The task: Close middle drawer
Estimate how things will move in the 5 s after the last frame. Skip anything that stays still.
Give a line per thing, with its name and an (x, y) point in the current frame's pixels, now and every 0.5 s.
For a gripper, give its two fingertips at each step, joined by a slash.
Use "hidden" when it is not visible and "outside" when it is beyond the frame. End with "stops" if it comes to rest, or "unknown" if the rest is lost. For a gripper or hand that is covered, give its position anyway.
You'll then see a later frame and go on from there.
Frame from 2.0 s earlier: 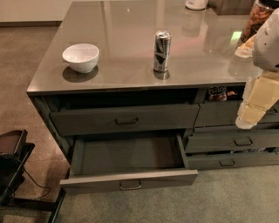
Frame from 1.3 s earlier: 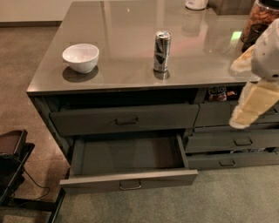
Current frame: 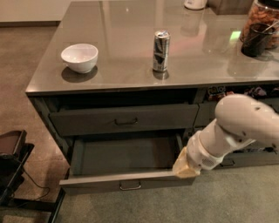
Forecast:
gray drawer with metal handle: (129, 163) (129, 163) (129, 163) (129, 163) (129, 163) (129, 163) (129, 163) (129, 163) (129, 163) (129, 161) (129, 157)
robot gripper with tan fingers: (174, 169)/(176, 174) (173, 172)/(175, 177) (172, 178)/(174, 183) (171, 186)/(172, 190) (169, 193)/(170, 197) (165, 193)/(166, 197) (160, 191)/(160, 195) (158, 188)/(158, 192) (156, 184)/(156, 188) (156, 180)/(156, 184) (156, 175)/(156, 178)

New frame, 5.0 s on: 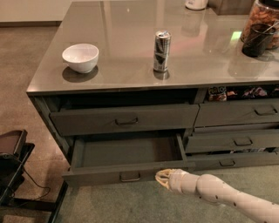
gray drawer with metal handle: (129, 157) (128, 154) (128, 151) (128, 147) (128, 144) (127, 141) stops
robot gripper with tan fingers: (156, 175)/(156, 178) (154, 170)/(155, 173) (152, 165)/(153, 168) (150, 159)/(151, 162) (149, 154)/(149, 157) (147, 150)/(148, 153) (148, 151)/(149, 155) (159, 160)/(159, 164) (172, 165)/(173, 169) (188, 164)/(185, 172) (209, 152)/(198, 173)

